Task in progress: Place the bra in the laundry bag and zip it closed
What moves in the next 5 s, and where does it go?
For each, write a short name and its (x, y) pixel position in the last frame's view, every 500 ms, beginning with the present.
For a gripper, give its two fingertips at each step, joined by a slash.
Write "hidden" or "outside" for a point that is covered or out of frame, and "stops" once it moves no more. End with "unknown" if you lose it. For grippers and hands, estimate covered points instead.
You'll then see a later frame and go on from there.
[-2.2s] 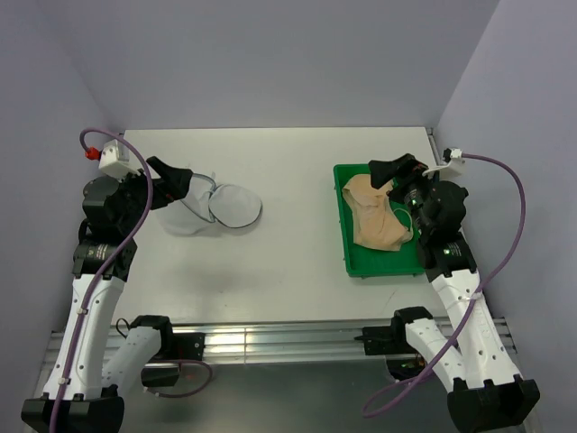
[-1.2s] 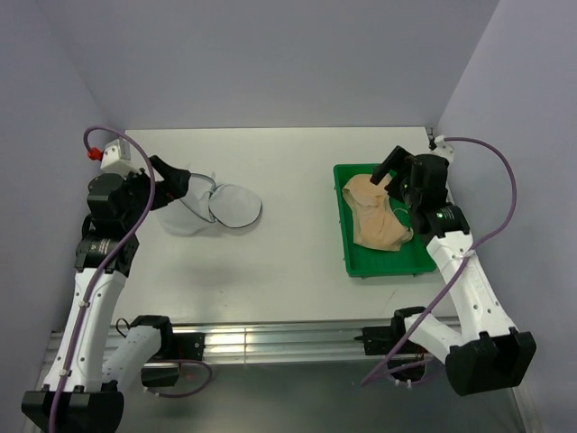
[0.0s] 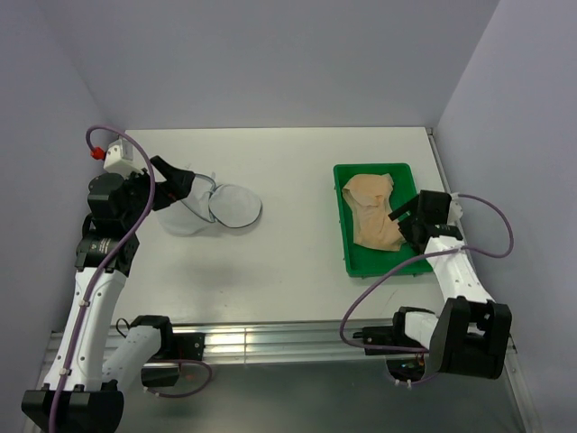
beige bra: (374, 214) (374, 214) (373, 211) (373, 204) (376, 169) (333, 158) (273, 216) (274, 262) stops
robot's left gripper: (166, 183)/(192, 173) (166, 183)/(192, 173) (166, 183)/(192, 173) (166, 183)/(192, 173) (167, 183)/(193, 173) (167, 183)/(193, 173) (175, 185)/(200, 175) (210, 197)/(229, 191) (228, 241)/(234, 239) (220, 252)/(237, 243) (233, 244)/(248, 236)
robot's right gripper: (394, 219)/(410, 241) (386, 223)/(401, 244) (390, 229)/(397, 239) (399, 224)/(399, 224) (412, 162)/(412, 162) (341, 121)/(341, 121) (310, 256)/(310, 256) (310, 257)/(328, 262) (315, 263)/(334, 270) (306, 270)/(325, 277) (304, 266)/(322, 275)

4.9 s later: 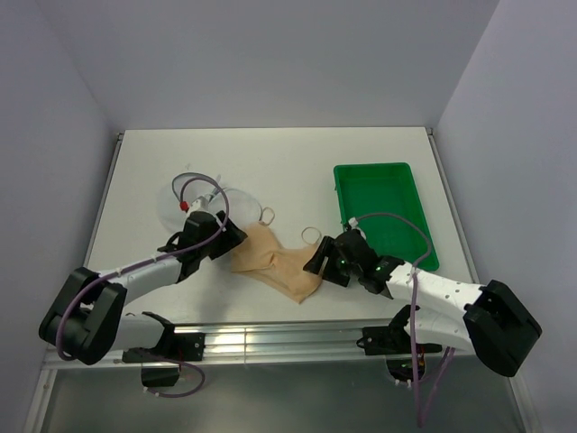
robot's left gripper: (229, 245)/(245, 235) (243, 248)/(245, 247) (249, 248)/(250, 248) (253, 250)/(253, 250) (258, 254)/(258, 253) (252, 258)/(260, 254) (244, 255)/(256, 250) (239, 252)/(252, 246) (245, 253)/(259, 248) (249, 258)/(261, 254) (253, 258)/(265, 255)
robot's right gripper: (305, 268)/(322, 276) (308, 266)/(320, 272) (303, 252)/(312, 256) (288, 248)/(289, 249) (264, 237)/(264, 237) (263, 252)/(263, 252) (259, 242)/(268, 245) (274, 227)/(286, 232) (292, 259)/(311, 269) (281, 256)/(296, 268) (286, 261)/(287, 262)

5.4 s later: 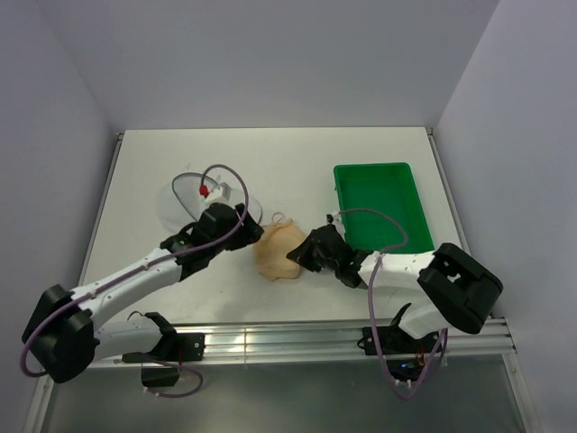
beige bra: (280, 250) (276, 235) (268, 221) (254, 201) (236, 197) (234, 222) (234, 230) (244, 210) (273, 194) (278, 226) (272, 235)
white mesh laundry bag: (208, 207) (208, 207) (208, 207) (209, 208) (217, 211) (233, 231) (234, 240) (252, 220) (275, 200) (298, 227) (288, 234)
robot's left gripper: (246, 234)/(262, 229) (171, 201)/(190, 191) (162, 186)/(180, 179) (176, 191)/(180, 190) (190, 198)/(190, 198) (217, 210)/(217, 210) (237, 213)/(237, 213) (243, 227)/(243, 227) (267, 227)/(267, 227) (265, 223)/(265, 223) (252, 237)/(252, 237)
robot's right gripper: (289, 255)/(290, 256) (283, 235)/(283, 235) (276, 224)/(277, 224) (262, 202)/(262, 202) (243, 197)/(244, 197) (235, 220)/(236, 220) (230, 231)/(231, 231) (239, 204)/(239, 205) (269, 183)/(270, 183) (273, 211)/(274, 211) (262, 228)/(278, 230)

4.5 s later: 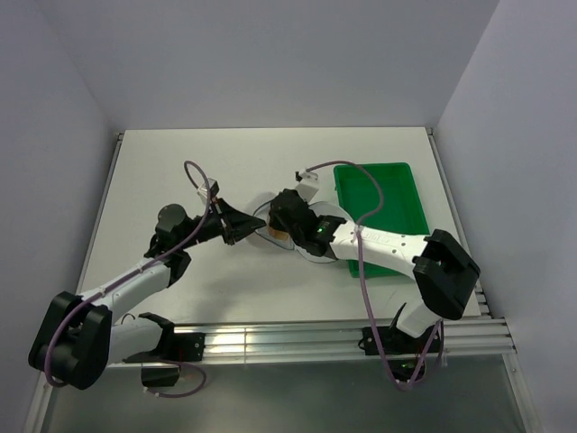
beige bra: (278, 226) (272, 235) (265, 237) (251, 234) (230, 236) (224, 232) (221, 231) (218, 232) (216, 232) (215, 234) (212, 238)
white mesh laundry bag: (298, 227) (288, 234) (278, 237) (265, 235) (249, 237) (243, 236) (241, 237) (238, 243) (229, 251) (221, 255) (215, 263)
robot's left gripper: (265, 223)/(265, 223) (252, 237)/(252, 237) (244, 246)/(244, 246) (230, 242)/(230, 242) (210, 246)/(210, 246) (199, 235)/(199, 235) (199, 232)/(199, 232) (197, 221)/(197, 221) (198, 216)/(198, 216) (200, 219)/(200, 219) (202, 223)/(202, 223)
robot's right gripper: (273, 211)/(274, 211) (261, 228)/(278, 230) (258, 221)/(281, 223) (284, 210)/(306, 216) (286, 201)/(303, 208) (273, 198)/(286, 205) (262, 206)/(272, 213) (265, 224)/(269, 226) (253, 246)/(256, 247) (246, 249)/(248, 249) (229, 248)/(232, 249)

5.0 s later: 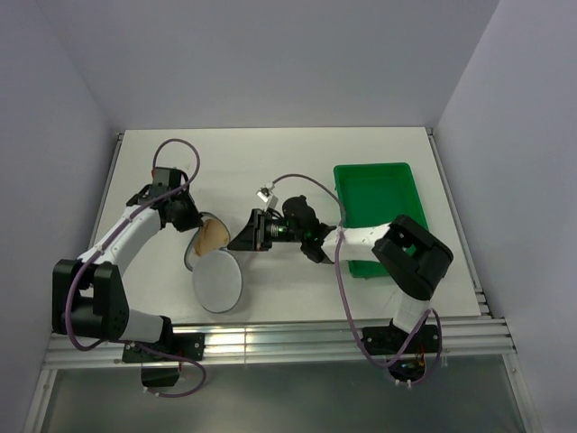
beige bra: (212, 238) (219, 238) (219, 238) (219, 237) (221, 236) (239, 232) (251, 233) (252, 224) (252, 224) (254, 225) hidden
white mesh laundry bag: (215, 263) (232, 257) (231, 257) (230, 257) (230, 257) (244, 241) (256, 237) (256, 225) stops
robot's left gripper: (202, 224)/(202, 224) (202, 225)/(202, 225) (202, 225)/(202, 225) (204, 225)/(204, 225) (204, 224)/(204, 224) (211, 227)/(211, 227) (229, 236)/(229, 236) (232, 230)/(233, 230) (204, 210)/(230, 204) (236, 209)/(263, 223) (247, 222)/(274, 240)
robot's right gripper: (228, 246)/(230, 246) (234, 245)/(243, 244) (264, 247)/(276, 244) (258, 267)/(267, 264) (257, 263)/(257, 263) (267, 235)/(267, 235) (287, 235)/(287, 235) (273, 214)/(273, 214) stops

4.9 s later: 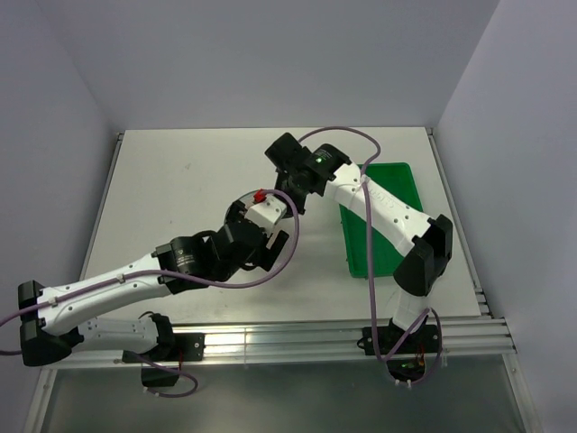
beige bra: hidden (253, 225) hidden (256, 225) hidden hidden (273, 238) (266, 239) (261, 239) hidden hidden
white mesh laundry bag: (257, 225) (257, 224) (263, 221) (260, 216) (275, 231) (277, 234) (274, 235) (267, 235) stops
robot's left gripper: (249, 224)/(277, 243) (256, 230)/(272, 242) (264, 233)/(264, 233) (258, 207)/(258, 207) (260, 222)/(260, 222) (252, 218)/(252, 218) (250, 214)/(250, 214) (246, 200)/(246, 200) (246, 215)/(246, 215) (247, 220)/(247, 220) (247, 222)/(247, 222)
robot's right gripper: (275, 217)/(275, 217) (275, 216)/(275, 216) (279, 210)/(286, 212) (294, 198)/(311, 204) (287, 219)/(302, 222) (285, 219)/(299, 222) (284, 234)/(297, 235) (283, 248)/(292, 251) (289, 227)/(301, 232) (287, 246)/(302, 255) (284, 245)/(291, 253)

